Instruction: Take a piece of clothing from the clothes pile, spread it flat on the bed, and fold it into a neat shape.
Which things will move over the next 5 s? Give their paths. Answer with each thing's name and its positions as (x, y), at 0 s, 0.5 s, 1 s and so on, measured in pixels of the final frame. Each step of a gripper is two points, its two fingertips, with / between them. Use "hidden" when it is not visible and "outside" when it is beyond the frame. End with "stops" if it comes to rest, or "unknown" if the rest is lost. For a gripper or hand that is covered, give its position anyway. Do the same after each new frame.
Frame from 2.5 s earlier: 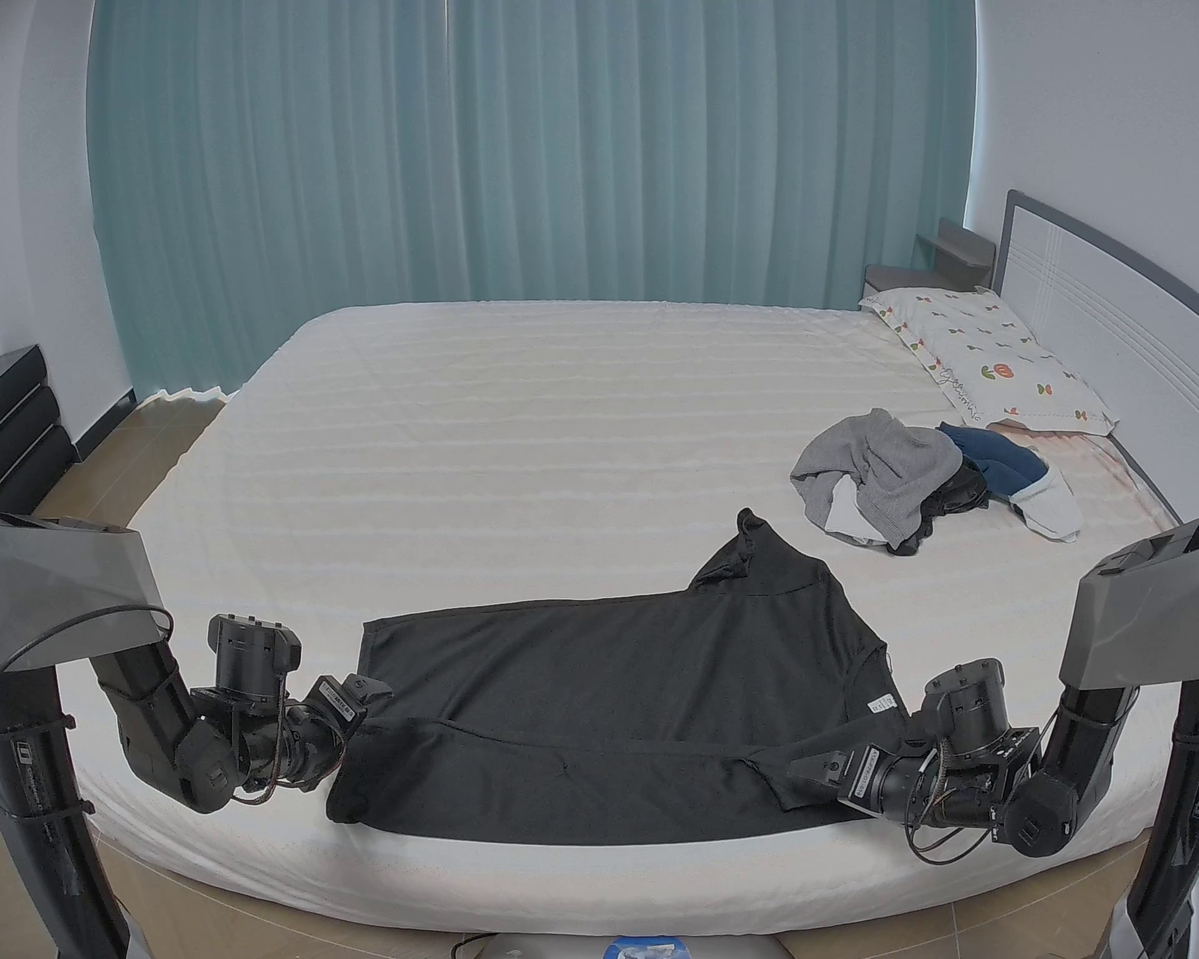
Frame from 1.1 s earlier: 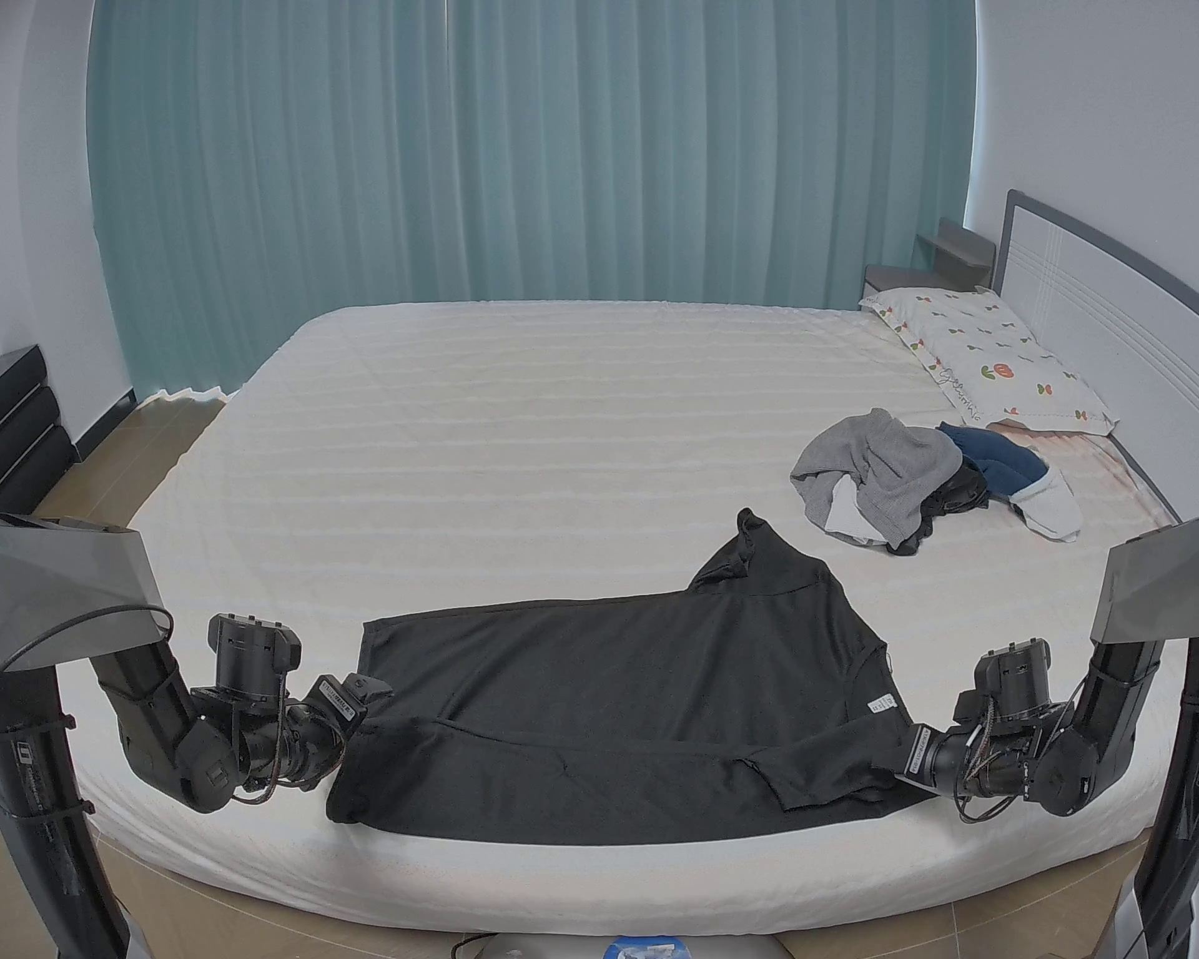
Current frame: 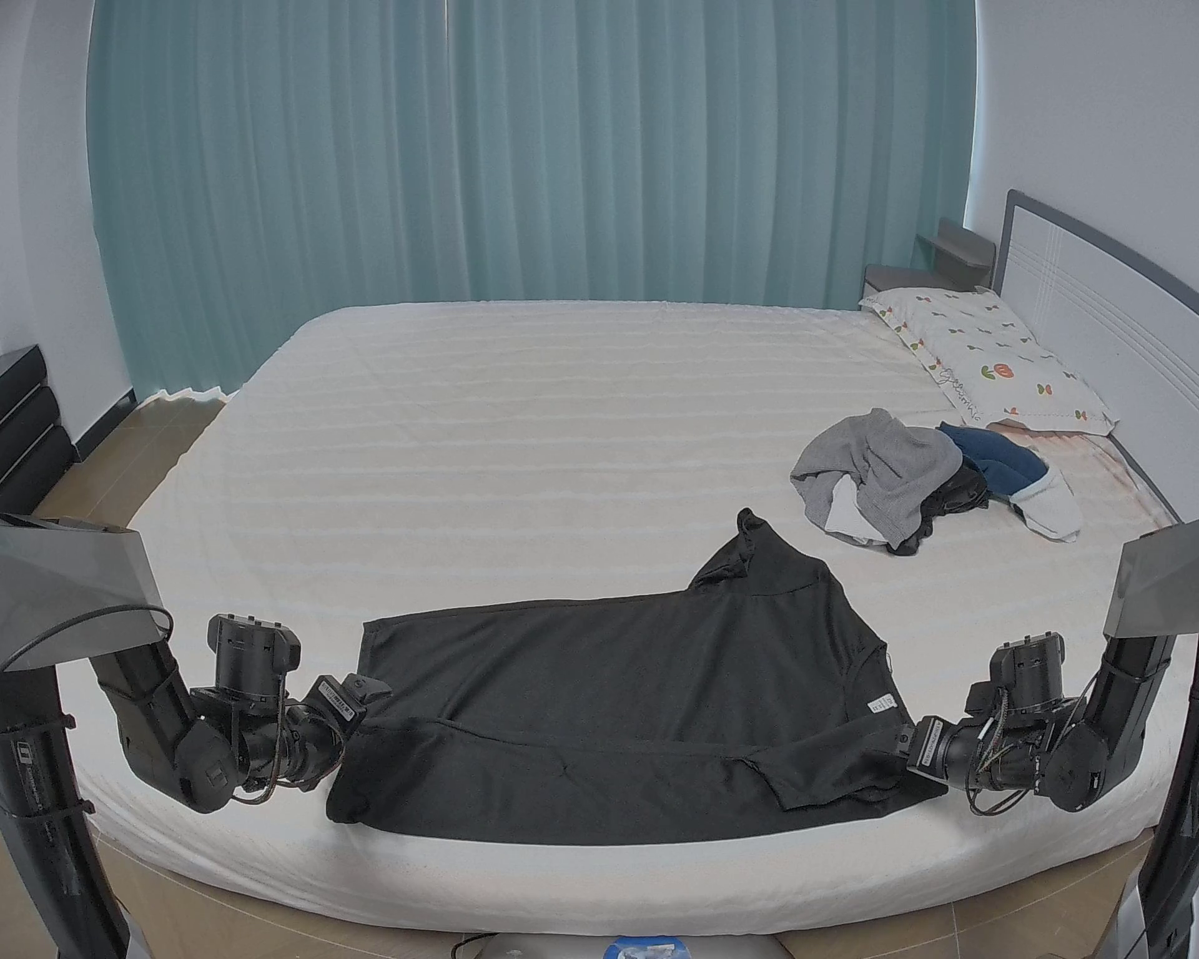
black shirt: (643, 704) (632, 706) (621, 707) (614, 709) stops
robot's left gripper: (341, 756)/(387, 693) (341, 757)/(387, 693) (341, 756)/(387, 693) (321, 705)/(362, 637) (313, 634)/(361, 579) (330, 628)/(375, 579) (323, 635)/(369, 588) (325, 640)/(374, 595) (344, 625)/(347, 622) (327, 613)/(329, 610) (325, 615)/(327, 612)
robot's right gripper: (867, 731)/(923, 757) (863, 719)/(916, 750) (861, 715)/(914, 746) (860, 700)/(908, 740) (856, 695)/(903, 736) (847, 700)/(896, 740) (843, 702)/(892, 742) (843, 701)/(892, 741) (842, 694)/(891, 734) (819, 647)/(867, 688) (790, 555)/(841, 595)

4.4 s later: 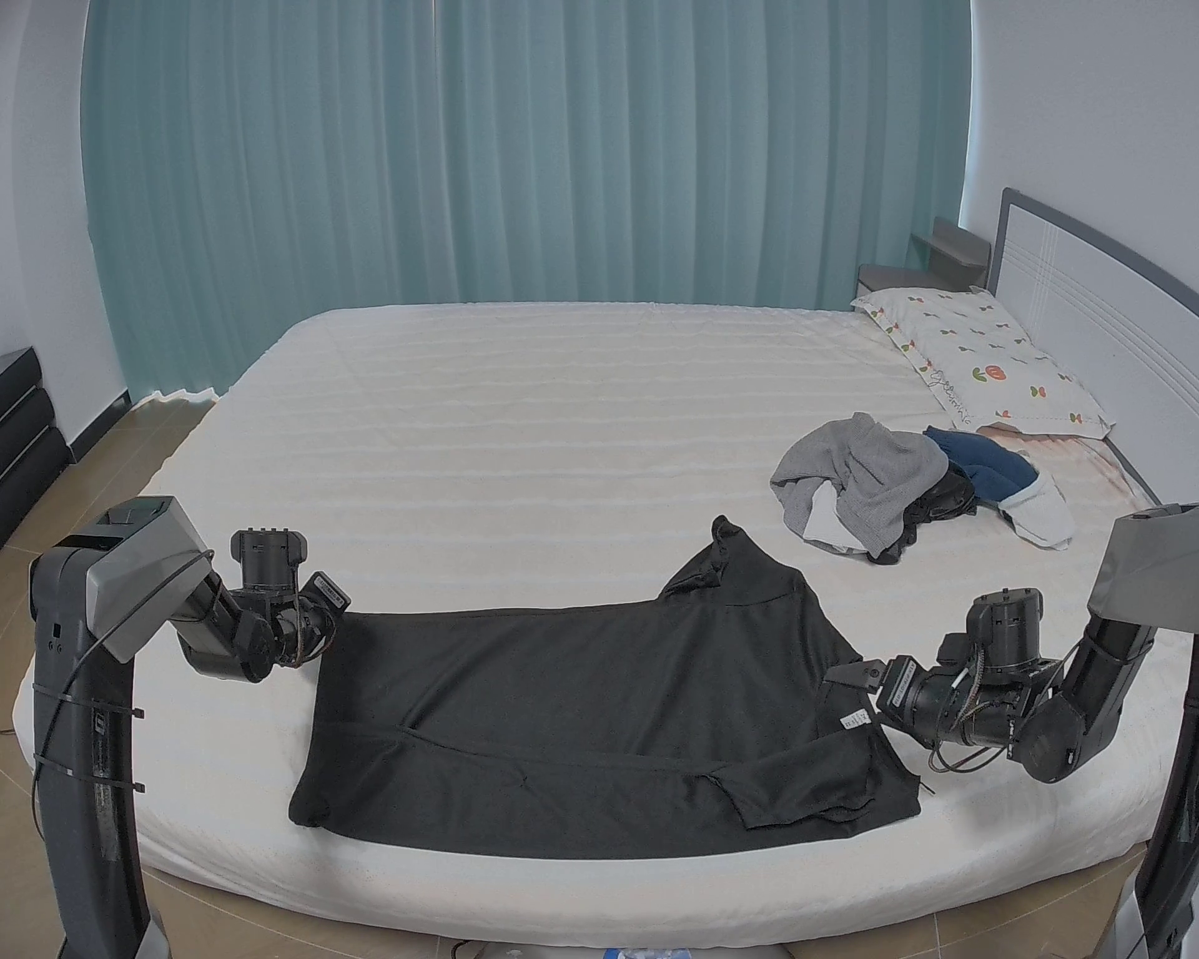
robot's left gripper: (329, 613)/(331, 610) (325, 615)/(327, 612) (324, 620)/(326, 616) (324, 622)/(326, 619) (324, 622)/(326, 619) (323, 623)/(325, 620) (319, 600)/(322, 597) (304, 585)/(306, 582) (300, 583)/(302, 579) (299, 595)/(301, 592) (295, 629)/(299, 627)
robot's right gripper: (828, 661)/(876, 702) (794, 569)/(845, 612) (776, 521)/(829, 554) (761, 543)/(815, 572) (766, 552)/(808, 577) (791, 552)/(794, 554) (820, 535)/(822, 537) (839, 524)/(841, 527) (840, 526)/(842, 528) (847, 542)/(849, 544) (857, 587)/(860, 588)

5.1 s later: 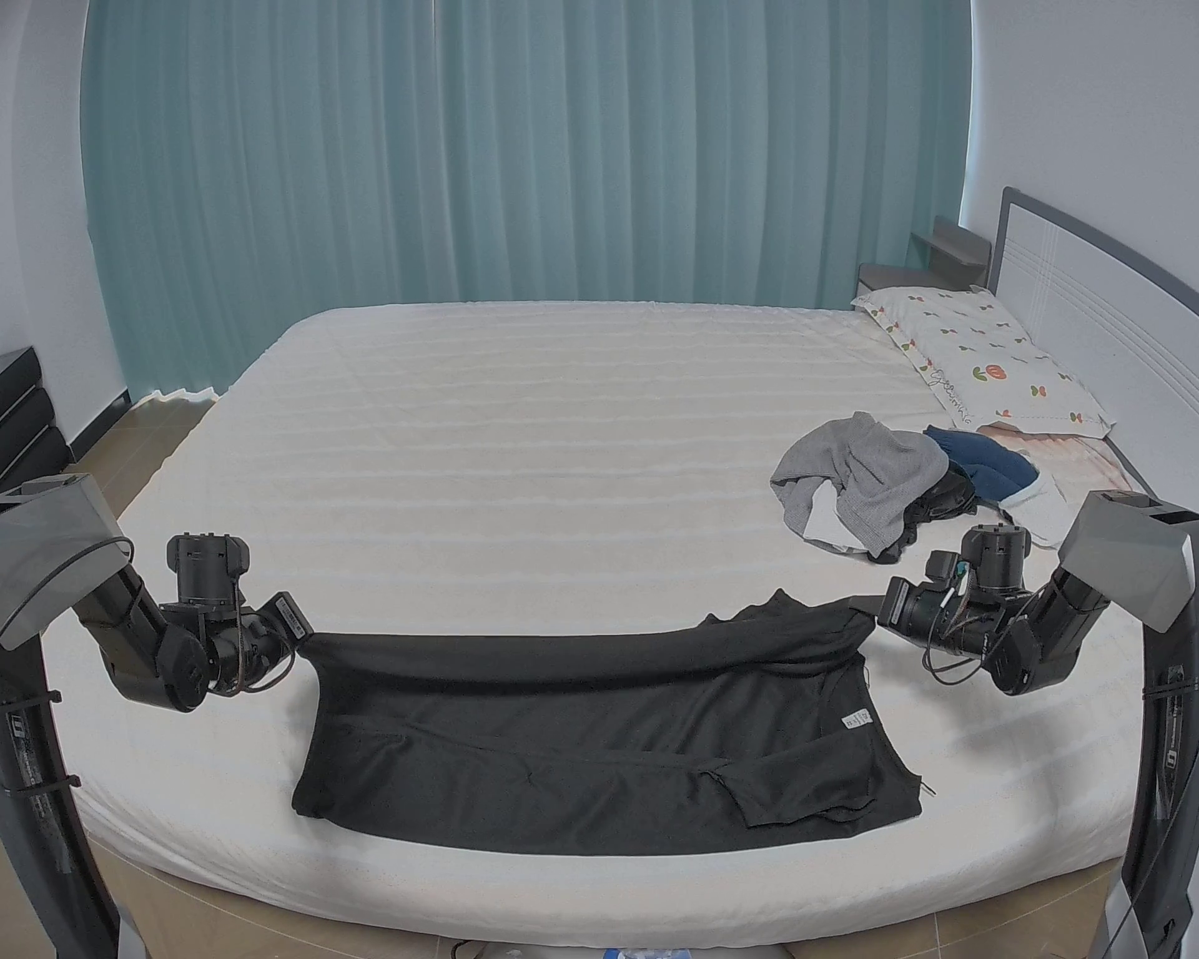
robot's left gripper: (295, 642)/(298, 640) (293, 710)/(297, 708) (298, 742)/(302, 740) (266, 757)/(331, 731) (267, 703)/(317, 653) (296, 691)/(345, 642) (329, 681)/(343, 669) (315, 660)/(317, 657) (308, 655)/(310, 652) stops
robot's right gripper: (860, 601)/(862, 602) (870, 669)/(873, 669) (870, 697)/(873, 697) (851, 679)/(896, 690) (854, 631)/(893, 662) (844, 625)/(883, 658) (842, 632)/(880, 664) (839, 631)/(880, 663) (828, 627)/(869, 661) (835, 638)/(855, 653) (854, 640)/(857, 642)

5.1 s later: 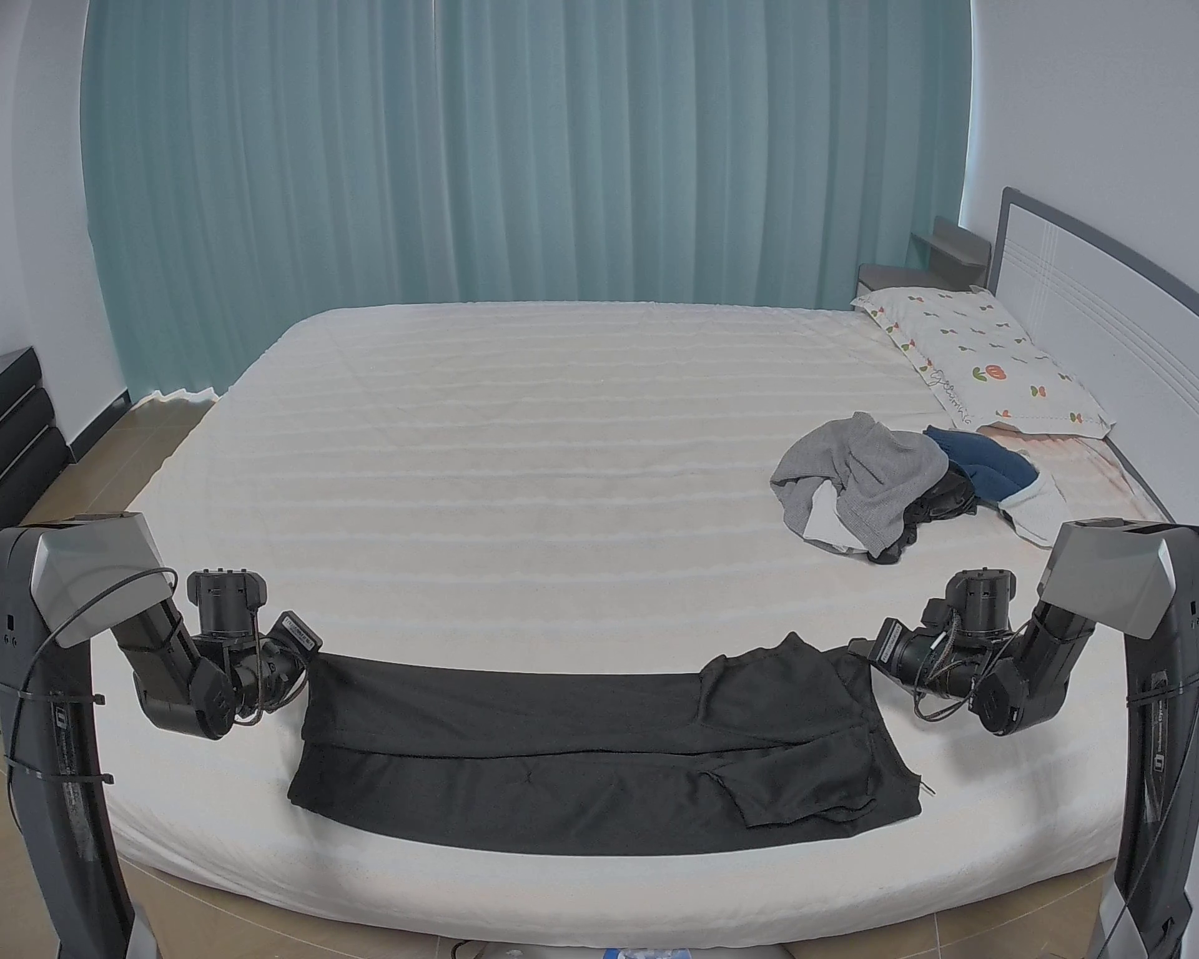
robot's left gripper: (308, 653)/(310, 649) (307, 652)/(309, 649) (294, 672)/(324, 629) (287, 698)/(326, 637) (291, 715)/(333, 653) (300, 745)/(345, 686) (298, 752)/(347, 699) (315, 725)/(318, 722) (311, 699)/(313, 695) (308, 657)/(309, 653) (308, 655)/(309, 651)
robot's right gripper: (857, 639)/(859, 640) (862, 638)/(864, 640) (845, 624)/(883, 654) (860, 586)/(906, 623) (859, 598)/(899, 653) (851, 620)/(891, 676) (848, 623)/(888, 679) (844, 627)/(885, 682) (818, 664)/(867, 716) (821, 652)/(870, 703) (827, 652)/(878, 698)

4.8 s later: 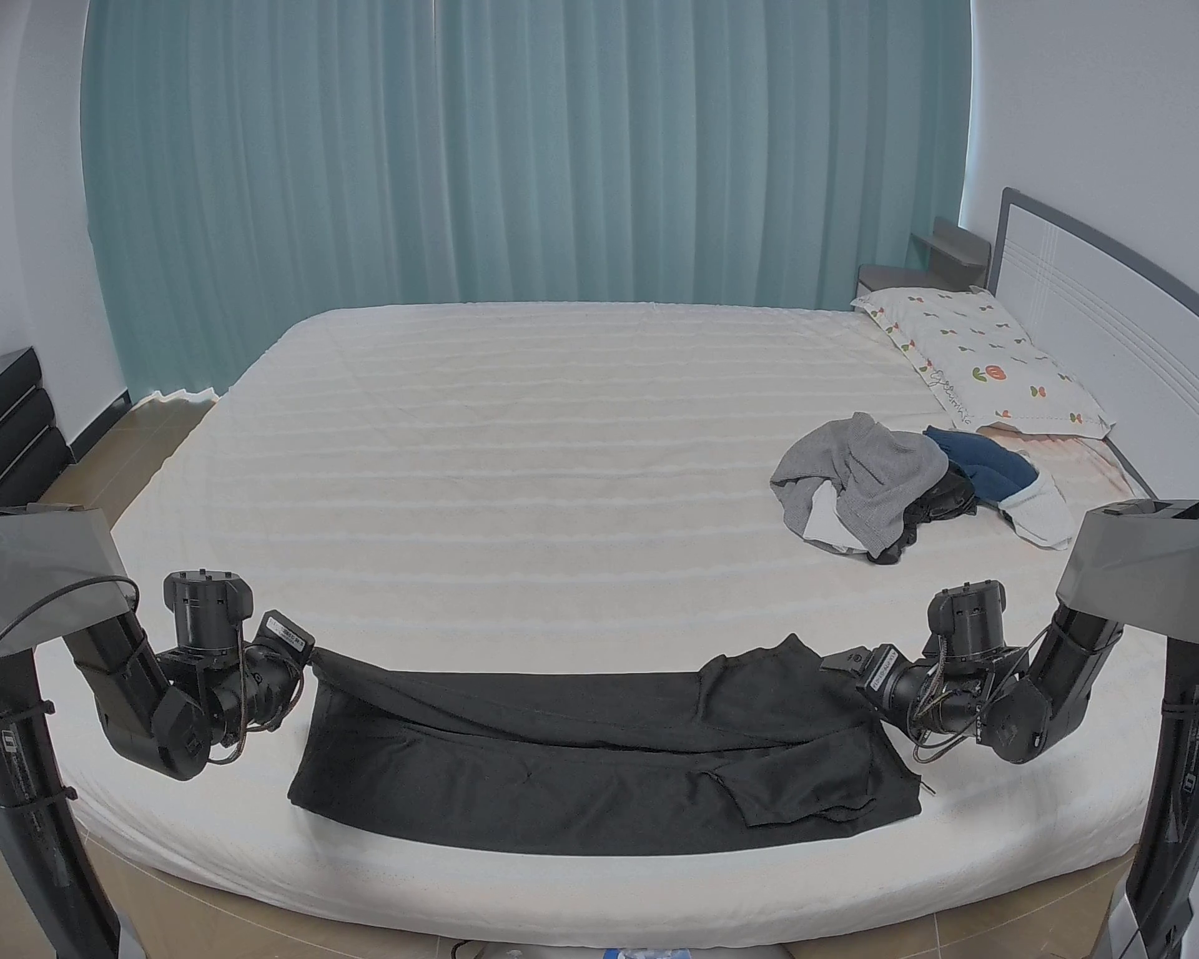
robot's left gripper: (308, 655)/(309, 651) (308, 655)/(310, 652) (308, 656)/(310, 652) (303, 629)/(305, 625) (297, 632)/(299, 628) (307, 706)/(309, 703) (308, 721)/(311, 718) (305, 722)/(307, 720) (299, 735)/(316, 719) (280, 736)/(328, 685) (292, 724)/(348, 688)
robot's right gripper: (829, 656)/(879, 703) (825, 658)/(876, 703) (848, 683)/(851, 685) (860, 619)/(862, 622) (876, 605)/(878, 607) (874, 677)/(876, 679) (875, 686)/(878, 688) (882, 688)/(885, 690) (877, 704)/(880, 706) (869, 652)/(917, 689) (861, 657)/(907, 694)

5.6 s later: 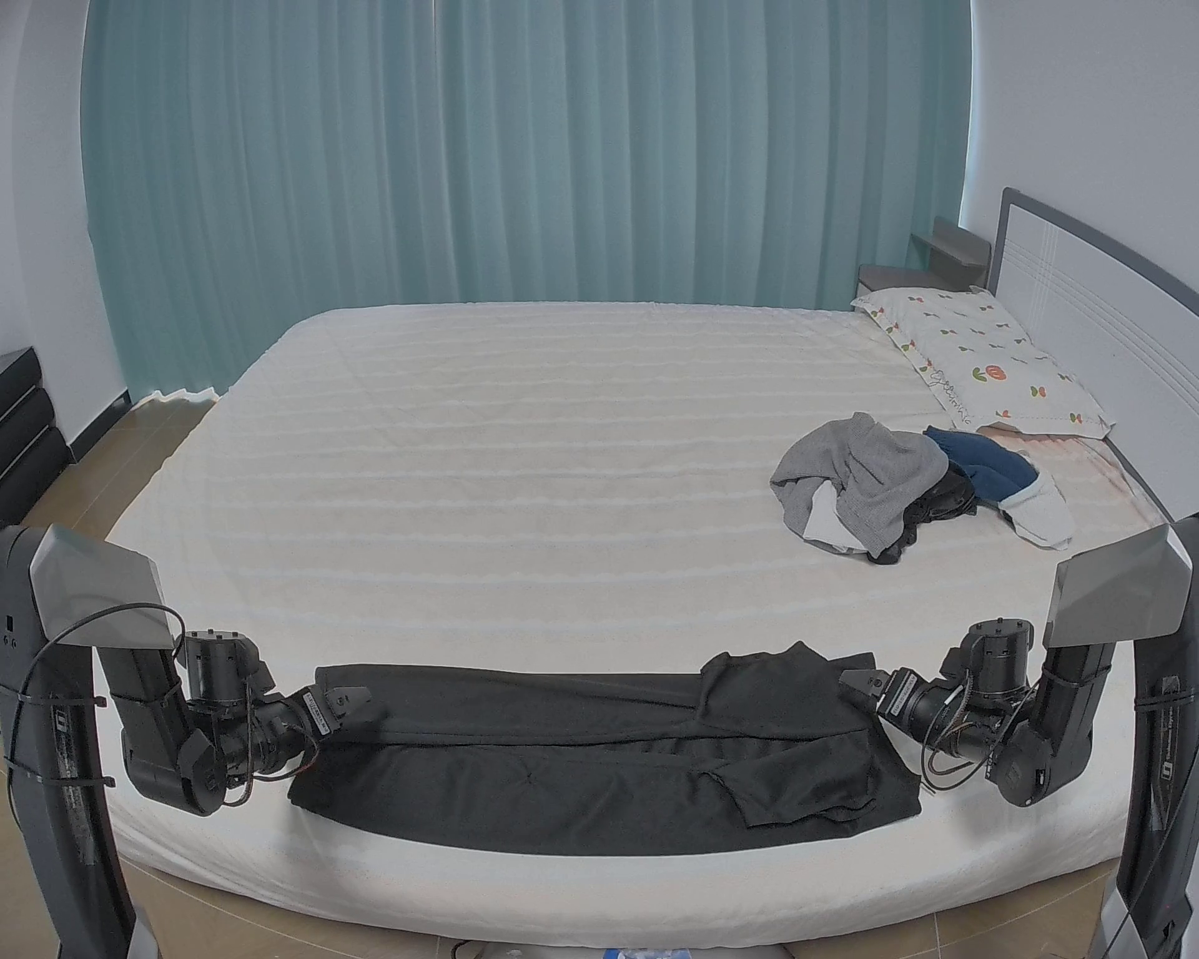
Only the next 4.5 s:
black shirt: (607, 755) (607, 755) (607, 755) (605, 753) (601, 751) (605, 729) (601, 715) (586, 714) (562, 712) (513, 712)
robot's left gripper: (309, 725)/(367, 697) (308, 741)/(369, 719) (335, 735)/(339, 733) (315, 718)/(320, 716) (302, 708)/(306, 706) (302, 705)/(306, 702) (326, 676)/(330, 673) (351, 669)/(356, 666) (416, 641)/(422, 639) (495, 627)/(501, 624)
robot's right gripper: (847, 669)/(895, 704) (844, 671)/(893, 706) (844, 671)/(893, 706) (857, 659)/(903, 697) stops

